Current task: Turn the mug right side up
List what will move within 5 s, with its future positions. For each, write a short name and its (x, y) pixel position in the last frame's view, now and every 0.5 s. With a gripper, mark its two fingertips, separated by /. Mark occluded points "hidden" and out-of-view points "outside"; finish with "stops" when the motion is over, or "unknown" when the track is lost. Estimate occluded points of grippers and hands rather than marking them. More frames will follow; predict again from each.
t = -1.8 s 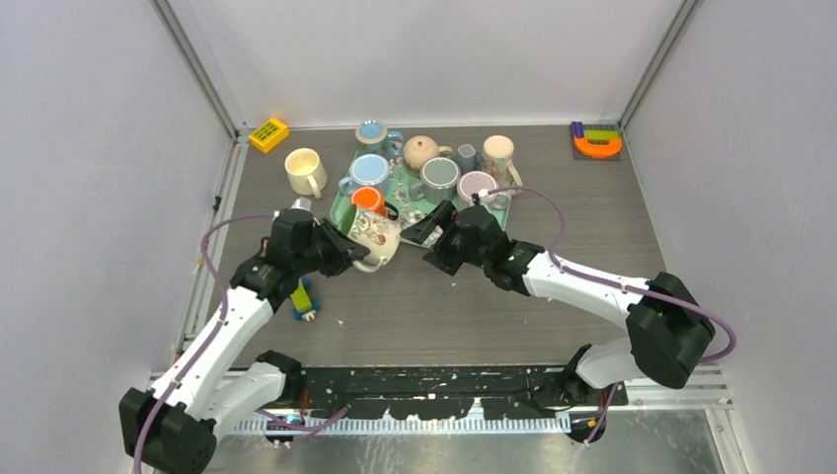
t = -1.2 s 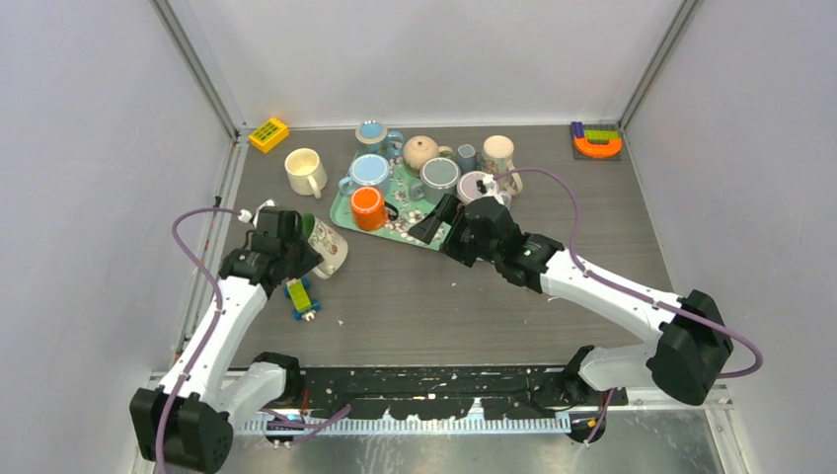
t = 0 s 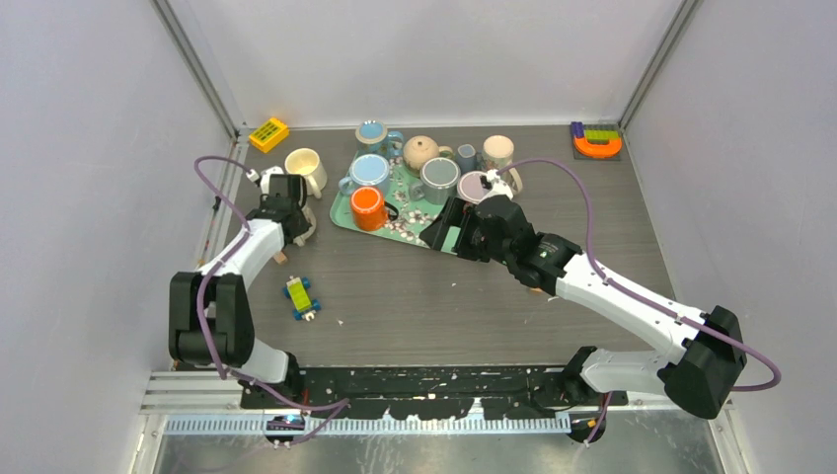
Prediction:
floral mug with green interior: (293, 221) (283, 207) (280, 199) stops
orange mug: (370, 208) (370, 208) (370, 208) (370, 208) (369, 208) (367, 208) (366, 208) (367, 208) (381, 208) (393, 214) (394, 215)
robot's left gripper: (290, 230)/(295, 227) (288, 220)/(295, 217) (282, 220)/(308, 207) (293, 222)/(328, 206) (309, 262)/(343, 249) (314, 270)/(347, 258) (314, 272)/(347, 261) (313, 274)/(347, 262) (315, 275)/(348, 263) stops
robot's right gripper: (422, 235)/(455, 243) (426, 232)/(460, 239) (431, 231)/(466, 237) (405, 230)/(440, 230) (372, 221)/(402, 209) (374, 219)/(401, 201) (364, 223)/(388, 207) (377, 227)/(390, 220) (392, 226)/(397, 223) (404, 233)/(419, 224) (399, 221)/(413, 211)

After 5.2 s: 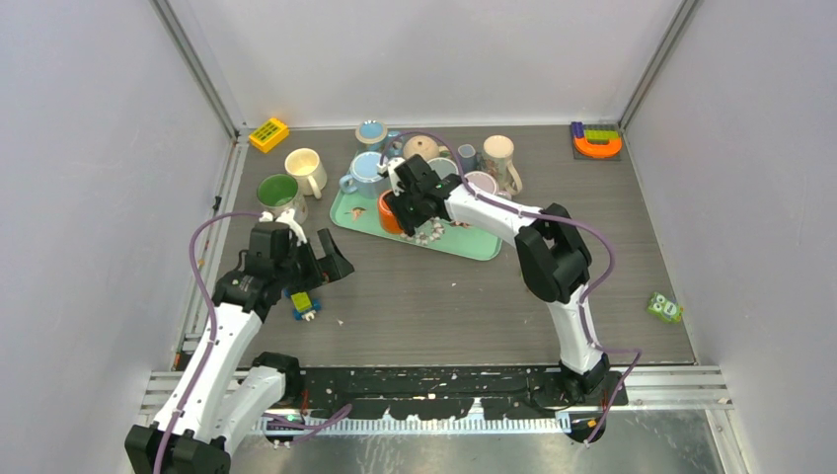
orange mug: (394, 213) (392, 211) (391, 210) (385, 198) (370, 174) (370, 165) (368, 160) (369, 158) (372, 161) stops
robot's left gripper: (318, 279)/(352, 267) (320, 279)/(352, 268) (328, 287)/(358, 271) (347, 272)/(368, 249) (363, 240)/(371, 219) (372, 212)/(372, 197) (375, 192)/(372, 181) (375, 184)/(372, 177) (376, 188)/(373, 180) stops
robot's right gripper: (401, 227)/(414, 218) (400, 225)/(408, 219) (404, 224)/(409, 221) (397, 219)/(402, 217) (375, 194)/(380, 194) (370, 182)/(374, 185) (367, 177)/(369, 181) (367, 174)/(369, 178) (371, 178)/(372, 182) stops

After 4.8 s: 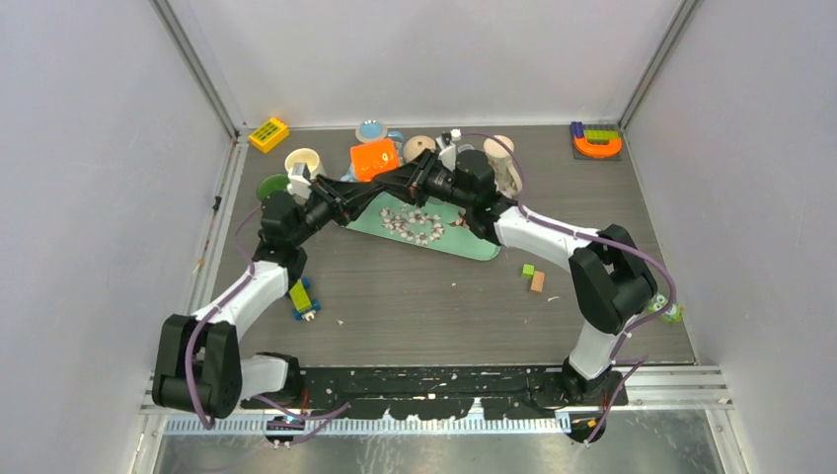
orange mug: (375, 161) (369, 179) (350, 220) (325, 247) (323, 256) (319, 249) (314, 249) (314, 249) (314, 249) hidden hidden
robot's left gripper: (376, 188)/(375, 184) (365, 199)/(367, 195) (343, 235)/(347, 231) (321, 268)/(325, 265) (322, 270)/(327, 268) (323, 267)/(329, 263) (317, 274)/(330, 267) (311, 271)/(343, 255) (312, 266)/(347, 252) (334, 263)/(369, 256) (338, 264)/(372, 260)
robot's right gripper: (375, 180)/(376, 184) (372, 191)/(380, 202) (376, 208)/(391, 219) (390, 209)/(412, 218) (409, 216)/(434, 222) (422, 212)/(451, 217) (427, 214)/(458, 217) (433, 216)/(469, 220) (448, 210)/(486, 217) (487, 187)/(521, 200) (473, 182)/(504, 189)

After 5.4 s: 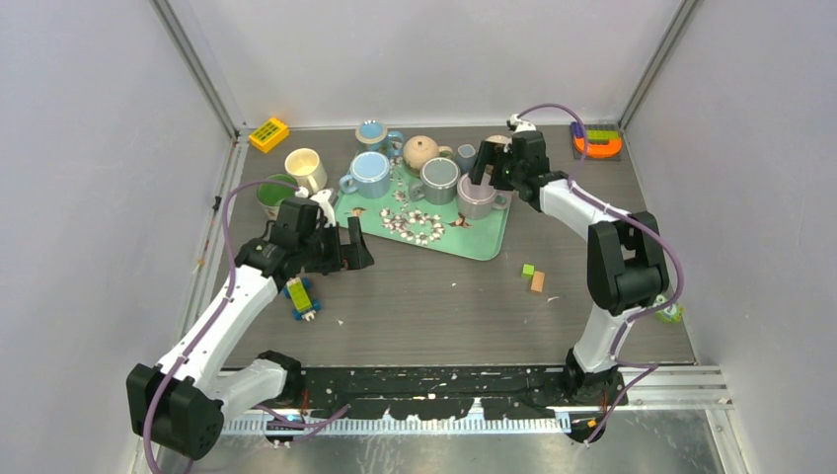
pale pink mug: (477, 194) (475, 197) (472, 200) (469, 203) (467, 203) (467, 205) (466, 206) (468, 206) (469, 207) (469, 208) (449, 197)
robot's left gripper: (337, 263)/(372, 260) (337, 263)/(372, 260) (337, 263)/(372, 260) (337, 263)/(372, 260) (338, 264)/(372, 261) (338, 264)/(372, 261) (338, 264)/(372, 261) (338, 264)/(373, 261) (339, 265)/(374, 261) (368, 281)/(393, 264) (385, 259)/(399, 233)
robot's right gripper: (470, 175)/(502, 179) (465, 189)/(497, 194) (443, 209)/(476, 210) (468, 205)/(504, 204) (463, 224)/(495, 218) (452, 231)/(472, 228) (460, 220)/(474, 221) (461, 222)/(474, 224) (467, 221)/(472, 222) (470, 223)/(477, 224) (458, 211)/(465, 212)

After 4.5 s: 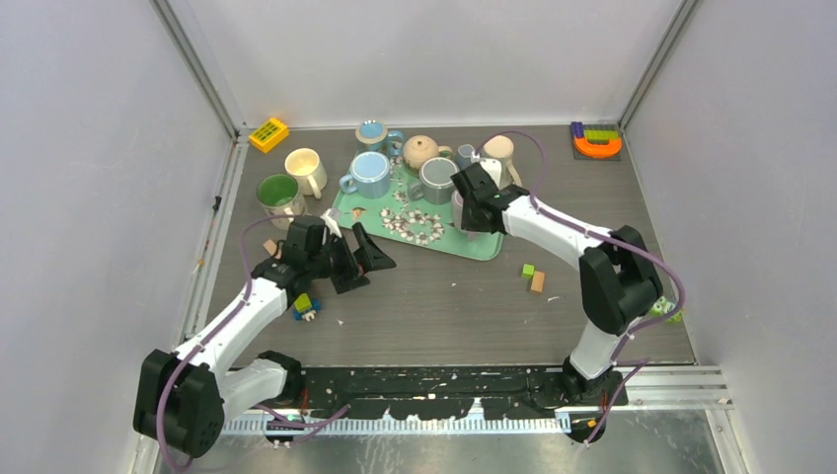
pale pink mug: (469, 208) (448, 196) (408, 184) (389, 182) (386, 181) (383, 178) (388, 184) (388, 202) (377, 240) (368, 270) (359, 272)
robot's left gripper: (369, 280)/(394, 263) (386, 257)/(399, 231) (395, 235)/(397, 213) (394, 225)/(393, 210) (388, 216)/(385, 206) (386, 210)/(383, 201) (387, 207)/(385, 202) (384, 222)/(386, 217) (367, 262)/(372, 259) (356, 290)/(362, 289) (353, 291)/(360, 290)
robot's right gripper: (470, 223)/(477, 224) (456, 211)/(463, 212) (409, 203)/(414, 205) (392, 204)/(396, 207) (391, 202)/(394, 206) (388, 199)/(390, 204) (388, 198)/(389, 202) (390, 210)/(404, 228) (412, 219)/(439, 236) (426, 221)/(458, 233) (433, 218)/(467, 230)

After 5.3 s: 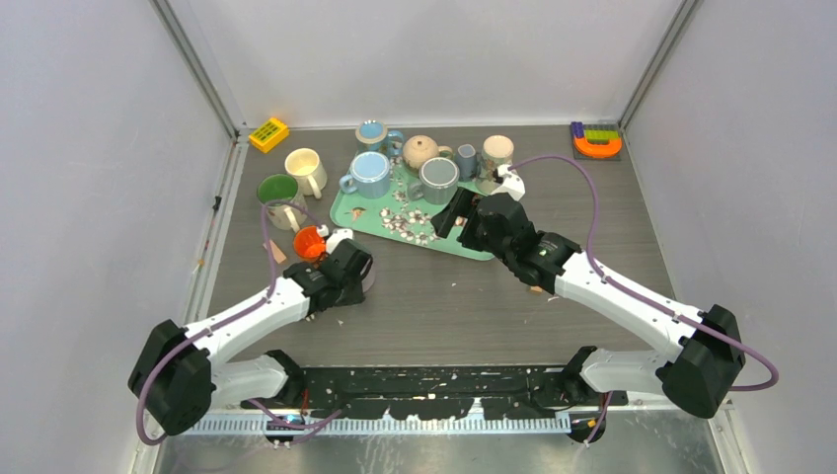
grey mug: (438, 179) (438, 179) (438, 179) (438, 179) hidden hidden hidden (449, 194) (454, 194) stops
robot's left gripper: (348, 294)/(357, 293) (339, 291)/(368, 288) (339, 255)/(379, 251) (342, 246)/(379, 245) (334, 248)/(371, 250) (334, 250)/(371, 252) (338, 254)/(375, 255) (345, 257)/(380, 257) (352, 261)/(386, 258) (356, 262)/(389, 257) (360, 263)/(392, 255)
robot's right gripper: (434, 220)/(468, 230) (438, 220)/(474, 230) (438, 204)/(476, 216) (417, 177)/(454, 188) (420, 169)/(454, 177) (423, 173)/(457, 176) (435, 191)/(470, 193) (449, 212)/(485, 216) (448, 211)/(479, 216) (449, 211)/(469, 211) (457, 209)/(466, 209)

